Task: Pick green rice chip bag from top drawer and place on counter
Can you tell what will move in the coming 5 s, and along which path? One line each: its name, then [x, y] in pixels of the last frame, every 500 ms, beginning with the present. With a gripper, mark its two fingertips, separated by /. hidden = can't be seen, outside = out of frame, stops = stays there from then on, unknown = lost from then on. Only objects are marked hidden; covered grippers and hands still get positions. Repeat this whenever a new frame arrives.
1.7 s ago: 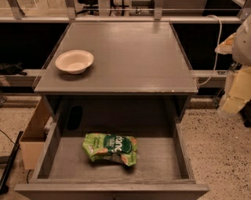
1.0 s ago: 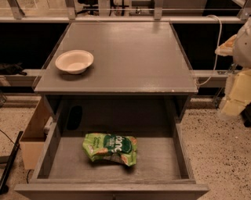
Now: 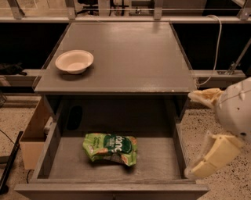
robot gripper: [189, 95]/[187, 174] [176, 105]/[170, 180] [164, 114]/[154, 186] [162, 118]/[148, 185] [155, 126]/[135, 185] [152, 122]/[130, 175] [149, 118]/[126, 165] [147, 119]/[123, 165] [140, 121]/[117, 164] [134, 126]/[113, 168] [128, 129]/[109, 171]

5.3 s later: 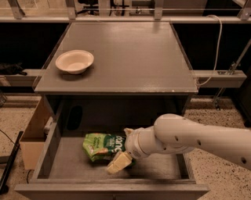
green rice chip bag: [111, 149] [111, 149] [108, 151] [106, 153] [106, 152] [108, 148] [116, 139] [124, 127] [129, 114] [130, 93] [128, 76]
robot gripper: [125, 130]/[107, 171] [124, 132]/[107, 170] [120, 137]/[108, 163] [117, 140]/[109, 158] [116, 141]/[110, 155] [119, 138]/[113, 151] [125, 129]/[121, 141] [133, 117]/[129, 129] [139, 102]/[135, 116] [142, 80]/[138, 95] [139, 64]/[134, 76]

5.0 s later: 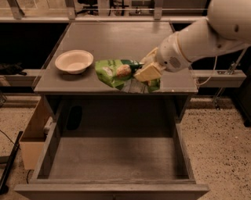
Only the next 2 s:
green rice chip bag: [128, 76] [125, 67] [127, 67] [130, 66] [130, 66]
robot gripper: [139, 64]/[134, 76] [135, 57]/[130, 67] [136, 57]/[131, 66] [139, 59]/[133, 68] [139, 59]/[134, 68]

